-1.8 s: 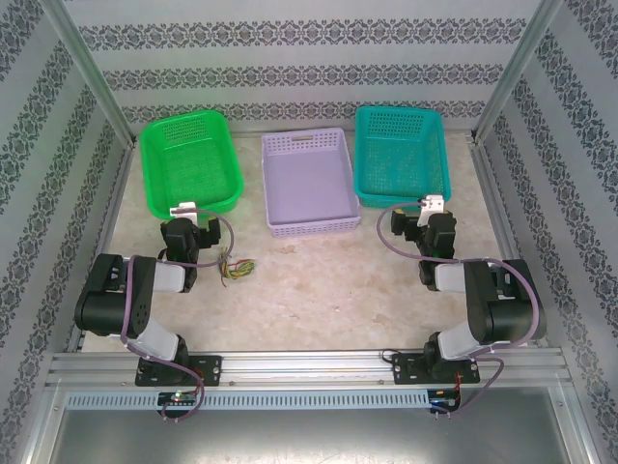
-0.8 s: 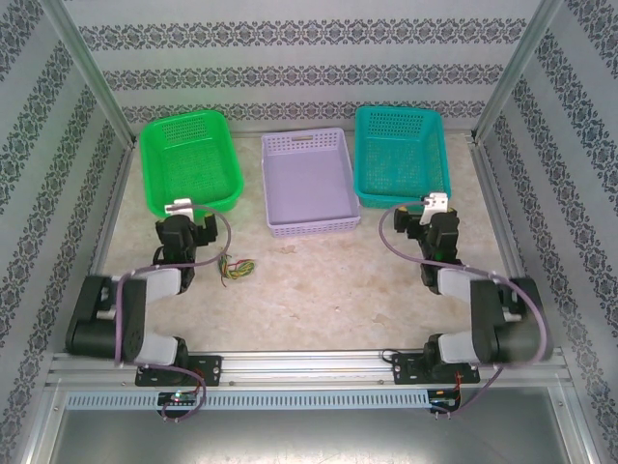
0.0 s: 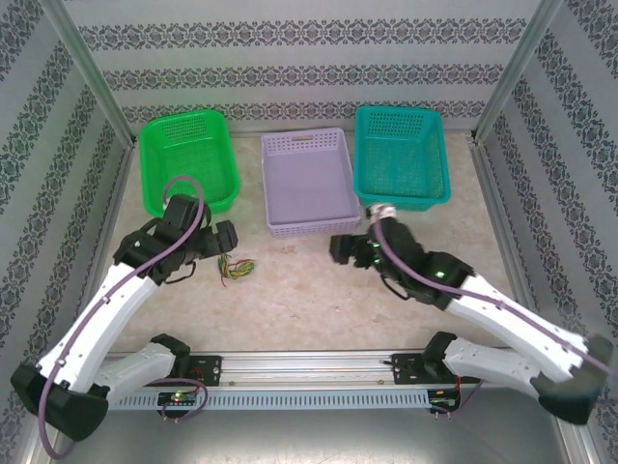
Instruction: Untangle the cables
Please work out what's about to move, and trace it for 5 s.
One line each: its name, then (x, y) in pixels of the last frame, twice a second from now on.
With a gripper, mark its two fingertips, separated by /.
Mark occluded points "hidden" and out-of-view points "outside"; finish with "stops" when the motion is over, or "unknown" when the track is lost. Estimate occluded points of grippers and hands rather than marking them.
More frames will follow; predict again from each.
yellow and green cable bundle: (236, 267) (236, 267) (236, 267) (246, 258) (264, 251) (281, 242) (297, 230) (306, 210) (306, 215) (303, 214) (304, 210)
red cable: (234, 266) (234, 266) (234, 266) (242, 261) (261, 254) (276, 244) (290, 230) (305, 213) (309, 214) (301, 215) (293, 217)
robot's left gripper: (191, 245)/(228, 235) (218, 265)/(239, 250) (218, 273)/(231, 264) (234, 261)/(236, 261) (258, 246)/(260, 246) (265, 243)/(267, 242) (275, 227)/(277, 227) (295, 201)/(297, 201) (298, 210)/(300, 209) (298, 207)/(300, 206) (294, 196)/(295, 195)
robot's right gripper: (337, 238)/(371, 238) (301, 272)/(331, 264) (297, 277)/(327, 270) (283, 268)/(310, 257) (268, 244)/(290, 242) (283, 241)/(286, 243) (301, 237)/(302, 240) (333, 219)/(359, 205) (319, 231)/(333, 197) (317, 223)/(319, 218) (300, 232)/(302, 231)

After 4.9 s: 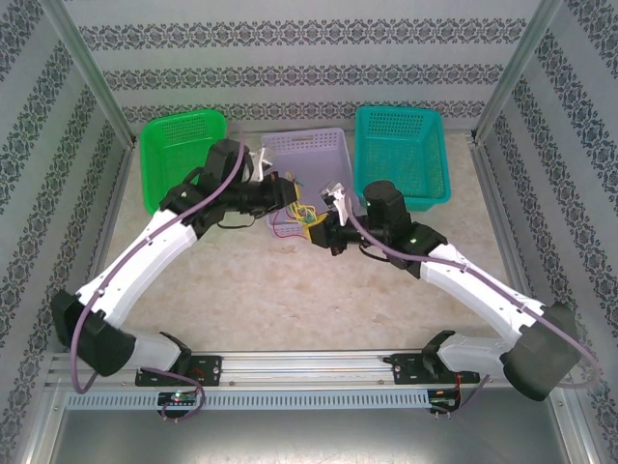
yellow and green cable bundle: (303, 211) (310, 207) (311, 206) (300, 215) (296, 216) (289, 204) (281, 192) (275, 183) (272, 186) (273, 199) (276, 200)
red cable: (291, 218) (303, 212) (311, 208) (305, 211) (299, 209) (293, 197) (287, 186) (279, 181) (273, 188) (272, 197) (276, 200)
robot's left gripper: (296, 195)/(298, 194) (269, 178)/(282, 166) (284, 208)/(303, 192) (282, 215)/(308, 197) (284, 208)/(288, 207) (276, 194)/(279, 192) (272, 183)/(274, 181) (264, 166)/(266, 164) (254, 172)/(256, 169) (257, 187)/(259, 185) (259, 190)/(261, 188)
robot's right gripper: (305, 229)/(307, 227) (325, 225)/(328, 223) (327, 222)/(329, 218) (316, 220)/(316, 216) (311, 223)/(312, 219) (285, 234)/(286, 232) (288, 232)/(294, 224) (284, 228)/(300, 196) (288, 211)/(302, 183) (275, 223)/(293, 189) (273, 205)/(276, 200)

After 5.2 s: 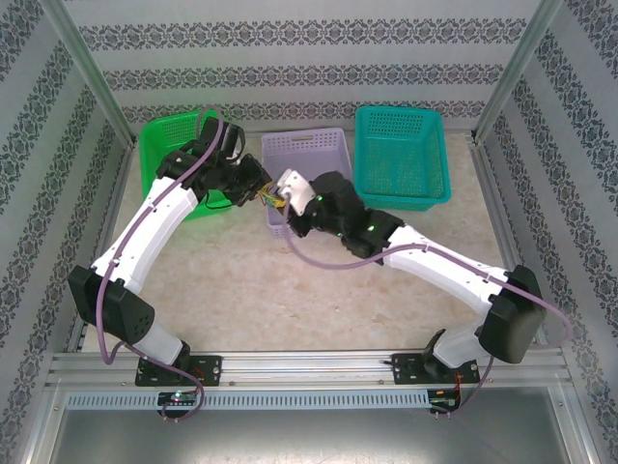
yellow and green cable bundle: (276, 201) (284, 211) (294, 223) (306, 223) (301, 230) (299, 231) (298, 231) (298, 230) (299, 230) (303, 232) (307, 233)
red cable: (277, 202) (281, 223) (294, 232) (306, 232) (304, 236) (301, 234) (299, 233) (297, 231) (297, 231) (301, 232) (305, 234)
robot's left gripper: (265, 186)/(267, 184) (272, 185)/(274, 182) (249, 188)/(264, 169) (275, 209)/(286, 199) (281, 201)/(288, 193) (277, 214)/(284, 208) (279, 216)/(284, 212) (277, 214)/(277, 214) (263, 218)/(266, 214) (278, 229)/(286, 221) (298, 226)/(301, 223)
robot's right gripper: (281, 202)/(282, 201) (282, 211)/(283, 211) (296, 227)/(298, 226) (311, 224)/(313, 224) (312, 240)/(313, 238) (315, 236)/(316, 234) (315, 235)/(316, 233) (319, 232)/(320, 230) (324, 233)/(325, 231) (333, 237)/(334, 235) (330, 240)/(331, 238)

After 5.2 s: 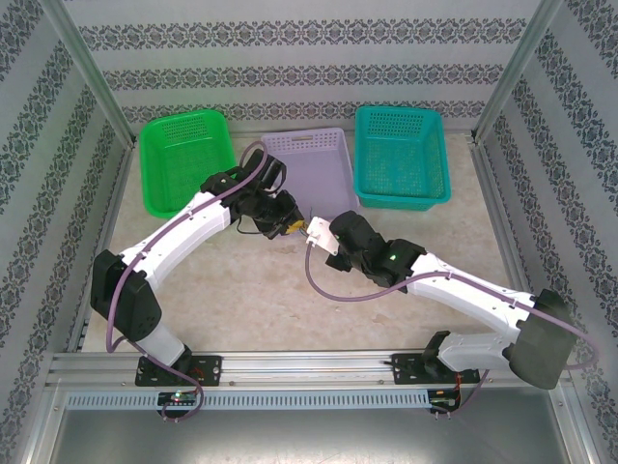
yellow and green cable bundle: (308, 234) (307, 233) (308, 233) (314, 235) (320, 238) (323, 239) (321, 240) (317, 241) (317, 241) (317, 240) (316, 234)
red cable: (307, 235) (307, 234) (307, 234) (312, 235) (317, 235) (320, 236) (318, 238) (314, 240) (314, 239) (312, 237) (309, 227)
robot's left gripper: (298, 226)/(301, 224) (297, 226)/(302, 222) (297, 229)/(301, 225) (300, 225)/(300, 225) (281, 218)/(281, 217) (271, 220)/(278, 211) (303, 240)/(312, 232) (306, 234)/(311, 229) (307, 235)/(310, 233) (292, 221)/(292, 221) (248, 198)/(248, 198)
robot's right gripper: (330, 240)/(331, 238) (330, 240)/(331, 238) (328, 239)/(330, 237) (329, 239)/(330, 237) (333, 240)/(334, 238) (341, 247)/(342, 246) (334, 249)/(335, 247) (334, 248)/(336, 246) (335, 248)/(336, 246) (332, 243)/(333, 241) (322, 235)/(323, 233)

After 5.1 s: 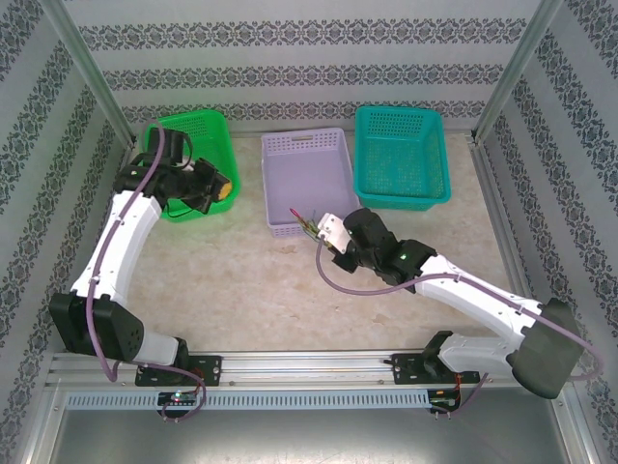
yellow and green cable bundle: (316, 233) (315, 246) (310, 245) (310, 243) (313, 237) (324, 234) (369, 245) (389, 261) (384, 263) stops
red cable: (308, 225) (307, 240) (301, 240) (296, 236) (271, 219) (245, 202) (227, 183) (256, 173) (273, 176) (281, 175) (304, 180)
robot's left gripper: (230, 189)/(230, 189) (248, 214)/(257, 197) (283, 240)/(294, 226) (279, 224)/(280, 224) (227, 204)/(227, 204) (189, 179)/(189, 179) (174, 153)/(174, 153) (213, 132)/(213, 131) (246, 140)/(247, 140) (254, 143)/(254, 143) (261, 172)/(261, 172)
robot's right gripper: (332, 243)/(333, 241) (338, 255)/(339, 253) (333, 252)/(334, 250) (329, 249)/(330, 247) (321, 241)/(322, 239) (341, 240)/(342, 238) (376, 242)/(378, 241) (375, 250)/(394, 247) (326, 197)/(337, 216) (300, 189)/(298, 214) (339, 156)/(339, 156)

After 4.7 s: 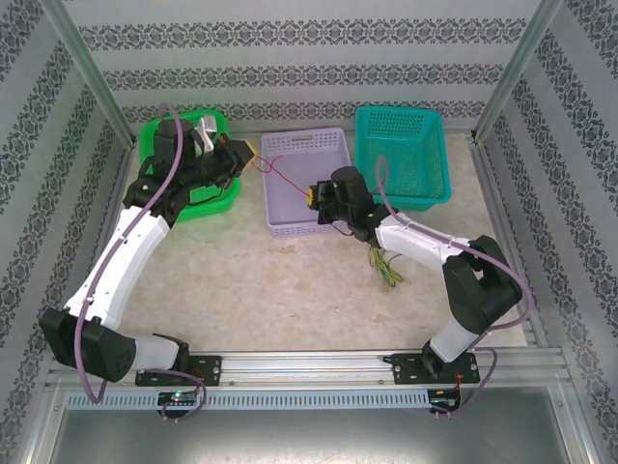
red cable: (283, 176) (318, 183) (345, 192) (345, 188) (339, 182) (341, 184) (344, 189) (350, 168) (354, 179) (355, 194) (365, 174)
robot's left gripper: (255, 152)/(256, 152) (286, 192)/(287, 192) (332, 221)/(332, 221) (327, 195)/(327, 195) (323, 180)/(323, 180) (322, 179)/(322, 178) (326, 181)/(327, 181) (329, 144)/(329, 144) (340, 166)/(340, 166) (343, 188)/(343, 188) (343, 201)/(354, 198)
robot's right gripper: (310, 192)/(309, 194) (357, 135)/(357, 136) (361, 132)/(362, 132) (391, 121)/(405, 136) (336, 183)/(347, 190) (328, 185)/(334, 191) (338, 216)/(338, 217) (347, 239)/(348, 256) (398, 166)/(404, 190) (361, 170)/(361, 187) (365, 140)/(366, 141)

